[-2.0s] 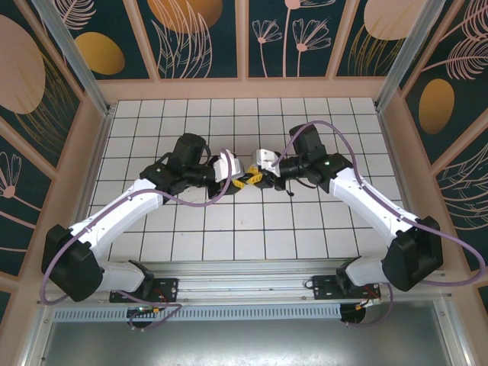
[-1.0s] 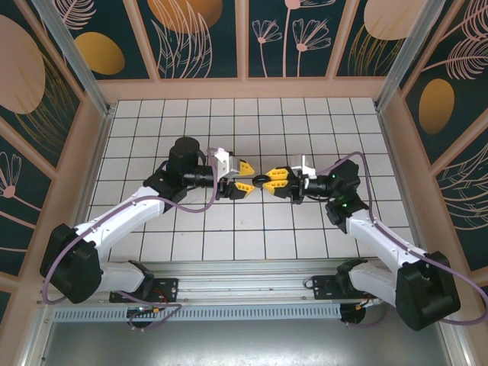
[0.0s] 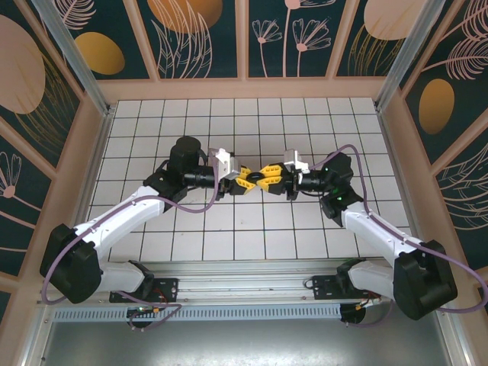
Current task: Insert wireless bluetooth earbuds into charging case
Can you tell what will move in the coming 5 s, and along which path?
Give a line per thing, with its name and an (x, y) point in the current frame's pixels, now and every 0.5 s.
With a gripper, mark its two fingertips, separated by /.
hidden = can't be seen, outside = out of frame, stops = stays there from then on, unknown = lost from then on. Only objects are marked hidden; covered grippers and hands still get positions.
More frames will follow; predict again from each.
black charging case: (255, 178) (254, 175) (254, 177) (253, 180) (250, 184) (244, 189) (237, 193) (230, 189) (227, 185) stops
robot's left gripper: (255, 179)/(256, 184) (254, 175)/(255, 180) (253, 180)/(254, 184) (254, 183)/(254, 187) (250, 186)/(252, 190) (243, 192)/(245, 195) (236, 198)/(239, 200) (230, 194)/(232, 196) (228, 191)/(230, 193) stops
robot's right gripper: (259, 180)/(259, 176) (260, 176)/(262, 164) (263, 166)/(266, 153) (266, 161)/(271, 149) (276, 167)/(284, 163) (278, 170)/(287, 170) (265, 173)/(274, 174) (260, 179)/(268, 179) (260, 182)/(267, 182) (255, 175)/(262, 175) (260, 185)/(268, 186)

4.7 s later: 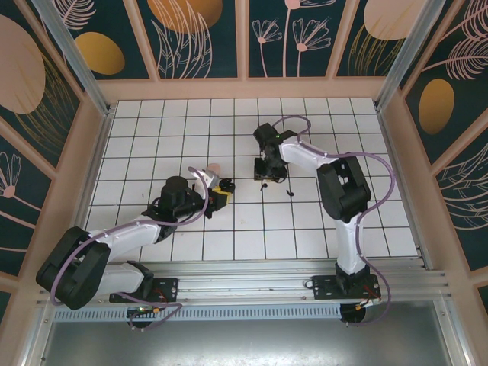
black charging case: (226, 185) (226, 186) (226, 186) (226, 186) (226, 187) (226, 186) (232, 184) (248, 181) (253, 178) stops
black wireless earbud: (264, 186) (263, 186) (262, 185) (262, 185) (262, 186) (262, 187) (264, 189) hidden hidden (264, 174) hidden
robot's left gripper: (227, 191)/(229, 193) (227, 191)/(229, 193) (226, 192)/(229, 194) (226, 192)/(228, 194) (226, 193)/(228, 195) (226, 191)/(229, 194) (228, 190)/(231, 192) (248, 187)/(251, 189) (254, 182)/(256, 185) stops
robot's right gripper: (258, 178)/(265, 179) (259, 186)/(266, 187) (255, 176)/(262, 176) (258, 181)/(265, 181) (258, 181)/(264, 181) (259, 183)/(263, 183) (264, 181)/(268, 181) (270, 168)/(273, 169) (266, 163)/(269, 163) (263, 165)/(266, 164) (257, 167)/(260, 167)

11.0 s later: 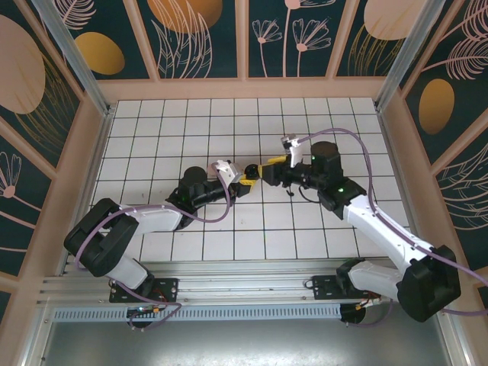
robot's right gripper: (258, 167)/(267, 160) (260, 166)/(263, 164) (256, 171)/(257, 170) (255, 171)/(256, 170) (254, 170)/(255, 169) (260, 167)/(263, 166) (283, 189)/(289, 189) (281, 186)/(288, 186) (279, 187)/(285, 187) (276, 194)/(281, 193) (281, 191)/(287, 191)

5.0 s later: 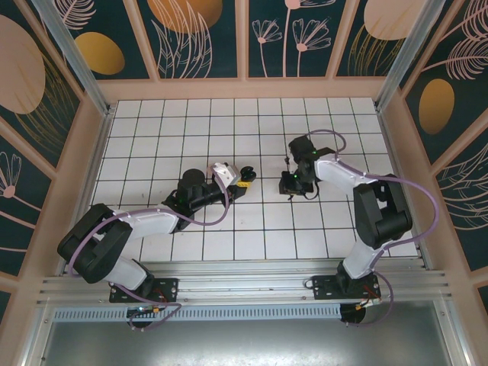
black charging case: (248, 174) (248, 174) (248, 174) (248, 175) (248, 175) (249, 175) (251, 176) (253, 177) (255, 174) (257, 171) (258, 170)
black wireless earbud: (250, 177) (250, 177) (250, 177) (250, 178) (250, 178) (251, 178) (253, 179) (255, 180) (257, 178) (259, 174) (259, 173)
robot's left gripper: (248, 178)/(250, 182) (248, 178)/(250, 182) (248, 178)/(250, 182) (248, 179)/(250, 182) (248, 179)/(250, 182) (247, 179)/(250, 182) (247, 179)/(249, 182) (250, 181)/(252, 184) (257, 178)/(259, 181) stops
robot's right gripper: (282, 191)/(288, 191) (288, 190)/(296, 191) (286, 190)/(292, 191) (282, 187)/(289, 188) (280, 189)/(287, 189) (282, 193)/(289, 193) (284, 193)/(288, 193) (282, 174)/(285, 174) (270, 161)/(273, 160) (261, 161)/(263, 161) (260, 164)/(263, 163)

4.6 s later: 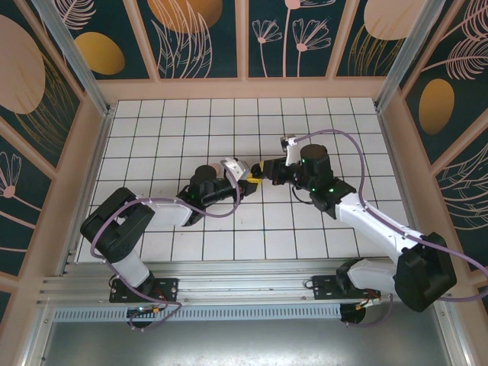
robot's right gripper: (261, 162)/(263, 161) (260, 164)/(263, 163) (259, 164)/(262, 163) (258, 164)/(261, 163) (256, 167)/(261, 165) (254, 169)/(265, 164) (259, 161)/(270, 156) (264, 160)/(276, 157) (260, 166)/(271, 164) stops

